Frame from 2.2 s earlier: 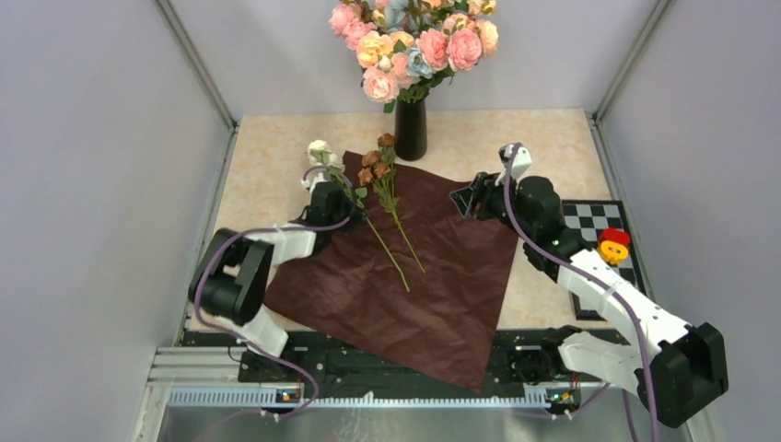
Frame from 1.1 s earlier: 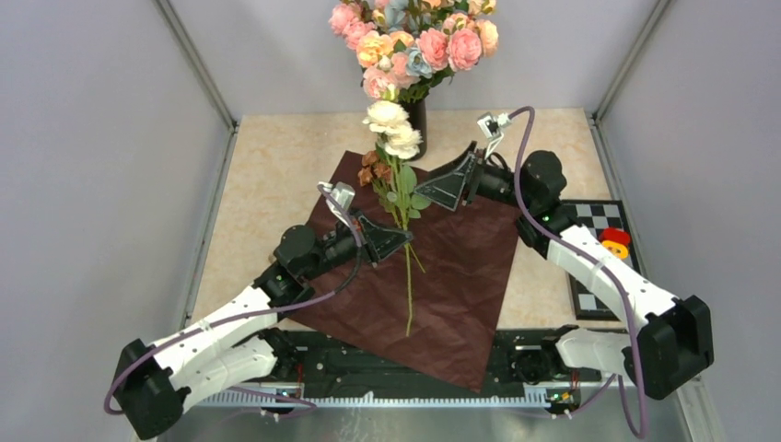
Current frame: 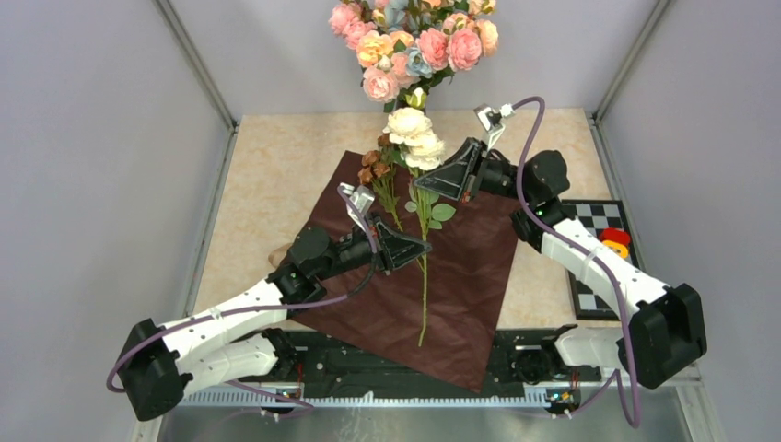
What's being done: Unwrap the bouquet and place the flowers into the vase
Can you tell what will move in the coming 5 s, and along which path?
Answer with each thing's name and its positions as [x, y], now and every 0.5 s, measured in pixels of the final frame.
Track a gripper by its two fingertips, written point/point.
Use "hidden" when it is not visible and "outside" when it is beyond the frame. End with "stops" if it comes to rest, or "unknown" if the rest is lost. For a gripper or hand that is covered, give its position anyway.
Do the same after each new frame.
cream rose stem: [420, 193] [433, 180] [466, 107] [459, 63] [430, 58] [413, 55] [410, 57] [411, 58] [418, 60] [421, 59] [416, 54]
robot's left gripper: [431, 245]/[431, 245] [420, 233]/[437, 251] [349, 201]/[377, 209] [271, 193]/[306, 186] [263, 198]/[299, 190] stops
robot's right gripper: [414, 181]/[414, 181] [426, 176]/[426, 176] [459, 117]/[459, 117] [452, 71]/[452, 71] [433, 49]/[433, 49] [418, 53]/[418, 53] [412, 58]/[412, 58] [411, 64]/[411, 64] [418, 65]/[418, 65] [420, 66]/[420, 66] [415, 59]/[415, 59]

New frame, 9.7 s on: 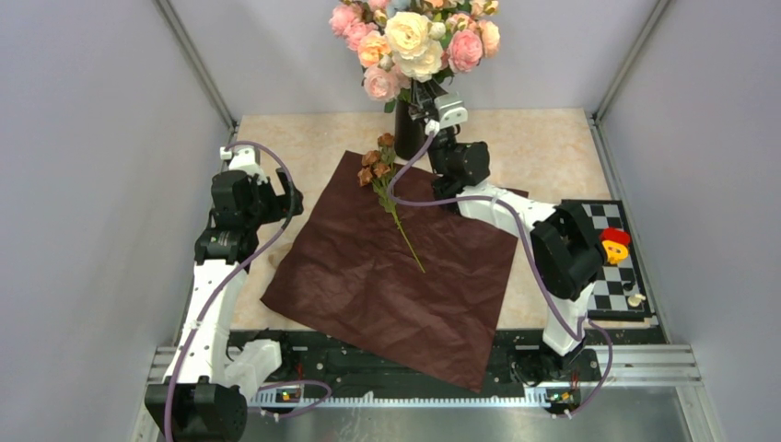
cream rose stem: [414, 53] [413, 52] [417, 40] [454, 26] [506, 11] hidden hidden [423, 4] [422, 4] [412, 4] [411, 5]
robot's right gripper: [414, 59]/[414, 59] [416, 58]/[416, 58] [422, 45]/[422, 45] [451, 22]/[451, 22] outside outside outside outside outside outside outside

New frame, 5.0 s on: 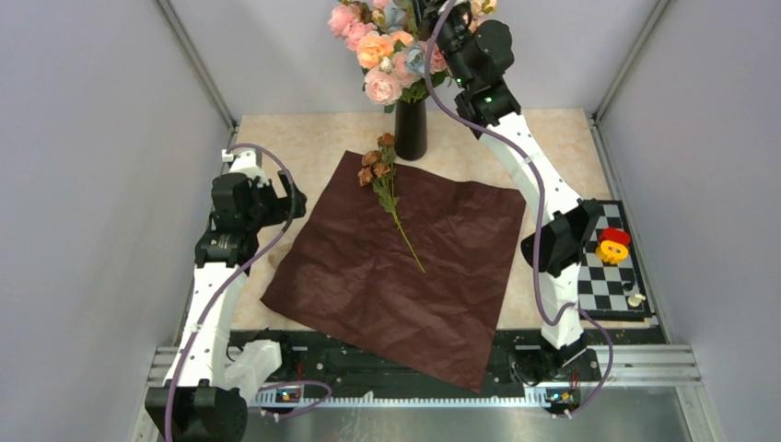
cream rose stem: [411, 5] [416, 6] [417, 7] [418, 9] [419, 10] [421, 11] [425, 17] [429, 23] [432, 29] [433, 33] [432, 36]
robot's right gripper: outside outside outside outside outside outside [412, 21]/[421, 19] [416, 22]/[430, 18] [415, 30]/[448, 16] [424, 50]/[460, 30] [443, 71]/[481, 52]

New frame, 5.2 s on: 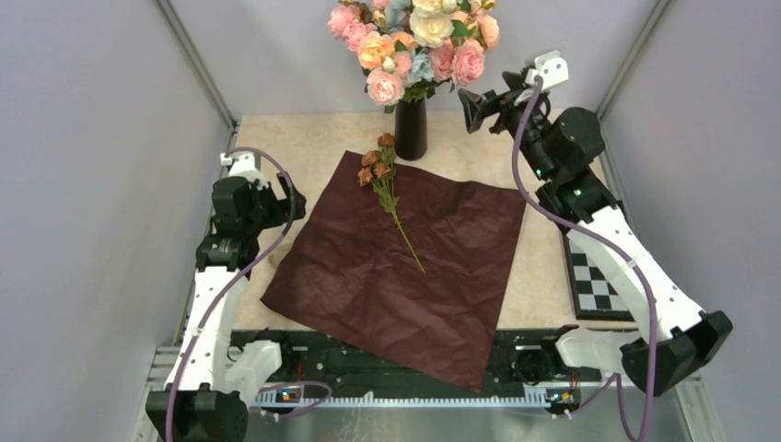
brown rose stem: [387, 189] [387, 189] [387, 189] [387, 189] [386, 189] [384, 189] [373, 168] [365, 167] [360, 161] [358, 163] [356, 168]
robot's left gripper: [268, 205]/[303, 197] [310, 214]/[336, 202] [361, 219]/[381, 204] [385, 202]/[402, 193] [382, 206]/[397, 199] [389, 203]/[389, 203] [382, 189]/[382, 189] [375, 193]/[375, 193] [366, 195]/[378, 187] [360, 194]/[373, 180] [368, 185]/[375, 178]
robot's right gripper: [462, 89]/[502, 74] [458, 167]/[488, 157] [442, 210]/[467, 206] [451, 213]/[477, 210] [451, 213]/[477, 210] [446, 220]/[472, 214] [424, 238]/[444, 225] [398, 243]/[407, 235] [395, 237]/[395, 237] [399, 238]/[399, 238] [400, 246]/[400, 246]

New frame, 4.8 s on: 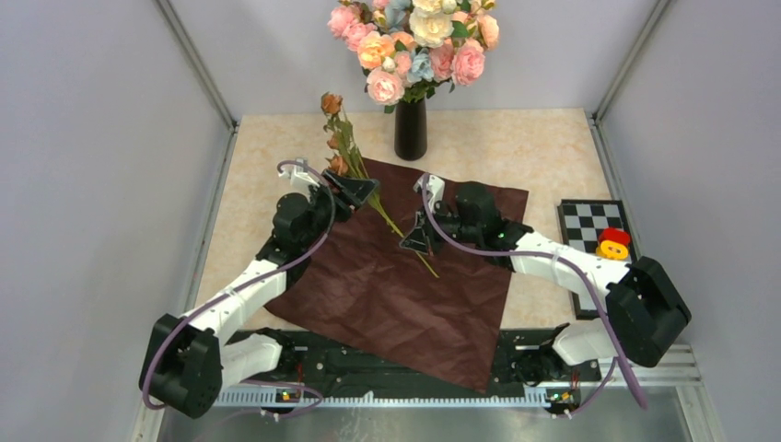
brown rose stem: [358, 167] [348, 159] [327, 130] [319, 86] [313, 39] [315, 36] [318, 37] [321, 39] [316, 37] [315, 36] [324, 37]
robot's left gripper: [367, 191]/[376, 180] [369, 183]/[370, 182] [345, 144]/[345, 144] [328, 76]/[328, 76] [331, 41]/[331, 41] [343, 42]/[343, 42] [346, 43]/[346, 43] [342, 46]/[342, 46] [333, 37]/[333, 37] [341, 45]/[342, 45] [350, 48]/[350, 48]
robot's right gripper: [401, 243]/[401, 243] [399, 246]/[399, 246] [410, 217]/[432, 200] [468, 185]/[498, 178] [484, 180]/[515, 178] stops

